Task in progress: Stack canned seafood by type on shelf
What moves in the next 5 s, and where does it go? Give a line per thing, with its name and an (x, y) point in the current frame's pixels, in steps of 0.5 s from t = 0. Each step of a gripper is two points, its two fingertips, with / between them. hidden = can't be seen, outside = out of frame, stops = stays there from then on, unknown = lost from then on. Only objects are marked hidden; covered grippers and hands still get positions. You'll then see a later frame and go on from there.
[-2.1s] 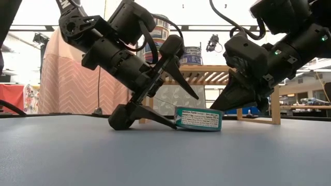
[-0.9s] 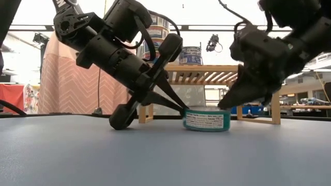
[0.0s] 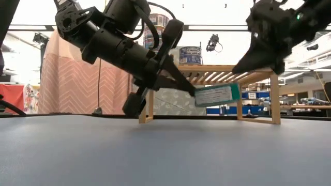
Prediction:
teal can: (217, 95) (221, 56) (210, 42) (196, 49) (193, 57) (194, 60) (197, 60) stops
robot's left gripper: (196, 91)/(196, 91) (212, 47)/(212, 47) (202, 33)/(202, 33) (189, 46)/(189, 46) (186, 54)/(186, 54) (185, 56)/(185, 55) (197, 41)/(200, 35) outside outside outside outside
robot's right gripper: (232, 77)/(232, 77) (250, 56)/(250, 56) (257, 56)/(257, 56) (264, 56)/(264, 56) (264, 56)/(264, 56) (264, 56)/(264, 56) (266, 56)/(265, 57) (257, 59)/(256, 59) (235, 73)/(235, 73) (234, 71)/(234, 71) (240, 71)/(240, 71)

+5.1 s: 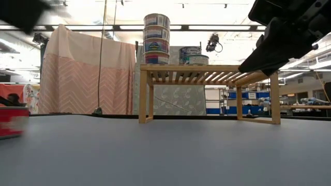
red can: (1, 123) (10, 123) (19, 123) (109, 125) hidden hidden (314, 125) (272, 123) (266, 122) stops
robot's left gripper: outside (102, 66)/(102, 66) (2, 77)/(2, 77) (40, 125)/(40, 125) (206, 98)/(206, 98) (216, 83)/(217, 83) (220, 79)/(221, 78) (207, 57)/(208, 56) (185, 48)/(185, 48) (211, 23)/(211, 23) (210, 30)/(210, 29)
robot's right gripper: (241, 71)/(241, 71) (246, 68)/(246, 68) (242, 69)/(242, 69) (242, 71)/(242, 71) (243, 59)/(243, 59) outside outside (267, 107)/(267, 107) (251, 60)/(251, 60) (279, 85)/(279, 85) (281, 108)/(281, 108)

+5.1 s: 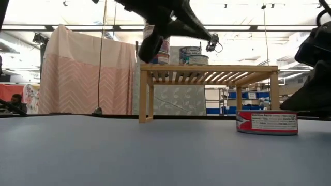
red can: (267, 122) (273, 115) (275, 113) (275, 113) (275, 113) (277, 111) (269, 98) (245, 67) (233, 43) (241, 41) (249, 48)
robot's left gripper: (211, 34)/(211, 34) (224, 67)/(229, 61) (228, 73)/(241, 54) (232, 101)/(253, 74) (239, 109)/(261, 76) (258, 117)/(281, 84) (266, 109)/(275, 91) (247, 69)/(251, 55) (220, 47)/(221, 37) (221, 46)/(218, 37) (239, 41)/(235, 32)
robot's right gripper: (283, 109)/(283, 109) (295, 123)/(295, 123) (299, 123)/(299, 123) (298, 123)/(298, 123) (298, 122)/(298, 122) (298, 122)/(298, 122) (301, 120)/(301, 120) (310, 53)/(310, 53) (280, 4)/(280, 4) (279, 3)/(279, 3) outside

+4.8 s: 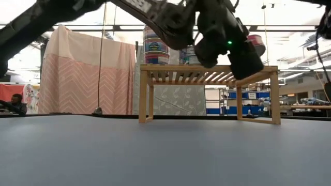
red can: (251, 47) (245, 50) (239, 54) (238, 56) (240, 56) (243, 54) (245, 53) (246, 53) (250, 52) stops
robot's left gripper: (244, 49)/(239, 40) (236, 49)/(234, 39) (231, 57)/(229, 47) (233, 57)/(231, 48) (234, 59)/(230, 41) (238, 54)/(230, 36) (240, 49)/(231, 32) (243, 44)/(233, 27) (243, 39)/(232, 24) (242, 40)/(231, 25) (244, 32)/(233, 17)
robot's right gripper: outside outside outside (278, 20)/(278, 20) (276, 21)/(276, 21) (276, 20)/(276, 20) (273, 23)/(273, 23) outside outside (287, 46)/(287, 46) (263, 47)/(263, 47)

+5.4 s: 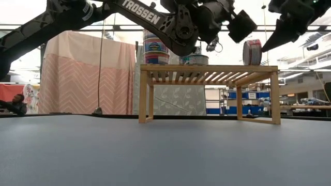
red can: (252, 53) (252, 53) (252, 53) (248, 53) (245, 54) (246, 53) (246, 53) (247, 53) (245, 49) (236, 37) (237, 39)
robot's left gripper: (241, 8)/outside outside outside outside outside outside outside outside outside outside outside
robot's right gripper: (263, 51)/(263, 51) (249, 46)/(249, 46) (266, 32)/(266, 32) (250, 39)/(250, 39) (243, 41)/(243, 41) (243, 35)/(243, 35) (254, 32)/(250, 33) (250, 49)/(243, 47) (251, 51)/(247, 51) (237, 30)/(241, 35) (245, 32)/(248, 38)

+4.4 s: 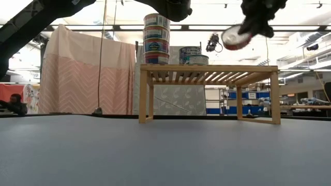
red can: (236, 37) (237, 38) (237, 40) (234, 51) (233, 57) (232, 57) (232, 58) (231, 58) (229, 59) (228, 61) (227, 61)
robot's right gripper: (239, 36)/(241, 40) (248, 35)/(252, 40) (241, 32)/(243, 39) (238, 48)/(240, 55) (233, 48)/(237, 63) (228, 46)/(234, 65) (226, 42)/(233, 60) (223, 50)/(233, 67) (220, 42)/(228, 59) outside outside

